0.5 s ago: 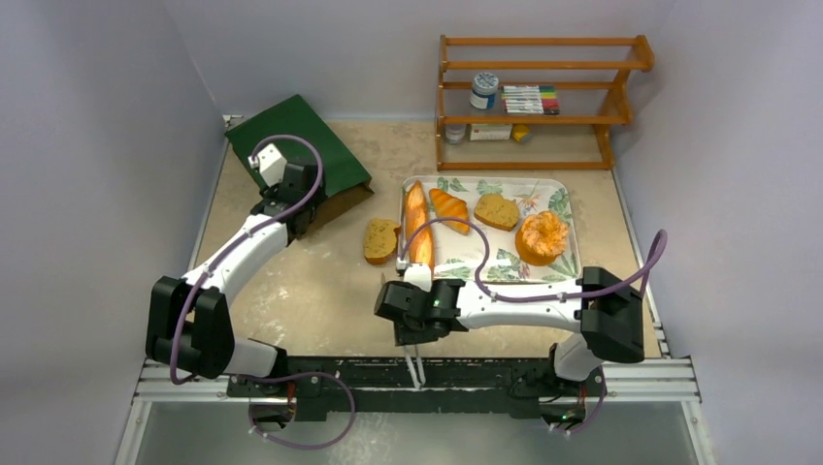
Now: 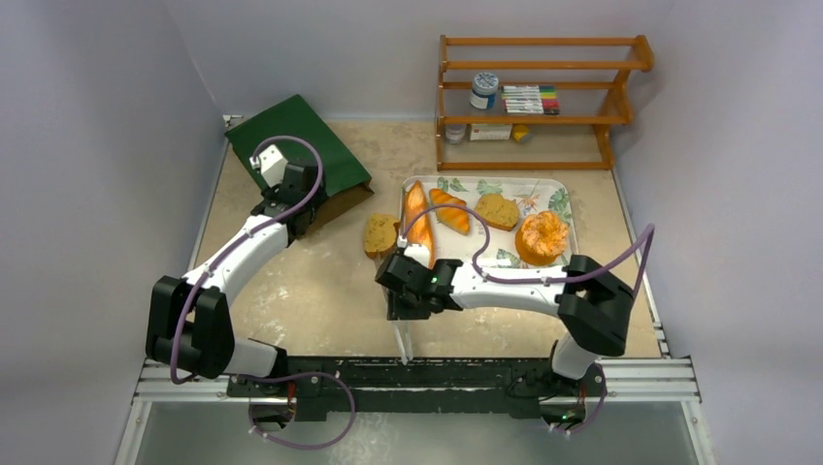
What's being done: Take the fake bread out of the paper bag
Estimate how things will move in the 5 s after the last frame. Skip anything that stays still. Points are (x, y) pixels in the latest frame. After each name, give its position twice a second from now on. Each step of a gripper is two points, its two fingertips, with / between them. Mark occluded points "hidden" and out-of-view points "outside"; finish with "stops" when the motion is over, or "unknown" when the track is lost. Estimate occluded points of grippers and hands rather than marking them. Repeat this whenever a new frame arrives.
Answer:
brown bread slice: (381, 236) (380, 222) (379, 208) (383, 192) (387, 181) (387, 182) hidden (383, 200) (397, 189) (464, 218) (484, 240)
metal tongs: (395, 303) (387, 285) (380, 266) (375, 247) (372, 231) (373, 228) (374, 242) (380, 255) (395, 254) (454, 276) (471, 289)
robot's right gripper: (390, 316)/(404, 316) (388, 300)/(403, 300) (375, 283)/(394, 282) (366, 261)/(386, 260) (356, 240)/(375, 244) (364, 239)/(370, 241) (378, 259)/(385, 260) (375, 268)/(382, 268) (391, 263)/(399, 264) (445, 288)/(452, 291) (457, 300)/(473, 309)

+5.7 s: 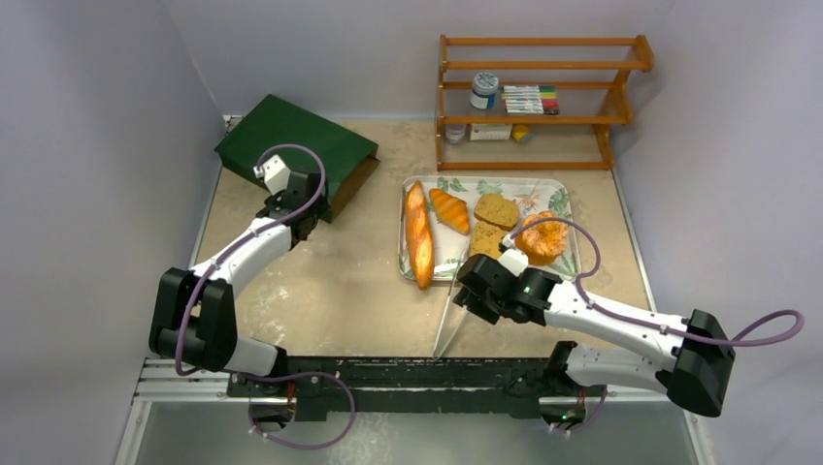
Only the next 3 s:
metal tongs: (462, 299) (462, 299) (460, 297) (439, 283) (380, 253) (360, 251) (347, 265)
robot's left gripper: (298, 217)/(314, 205) (298, 217)/(314, 205) (298, 218)/(315, 205) (295, 208)/(313, 193) (275, 202)/(293, 184) (265, 208)/(281, 189) (258, 210)/(276, 190)
robot's right gripper: (456, 299)/(473, 309) (459, 306)/(474, 315) (463, 313)/(463, 313) (455, 299)/(455, 299) (385, 258)/(385, 258) (371, 258)/(373, 257) (351, 241)/(386, 236)

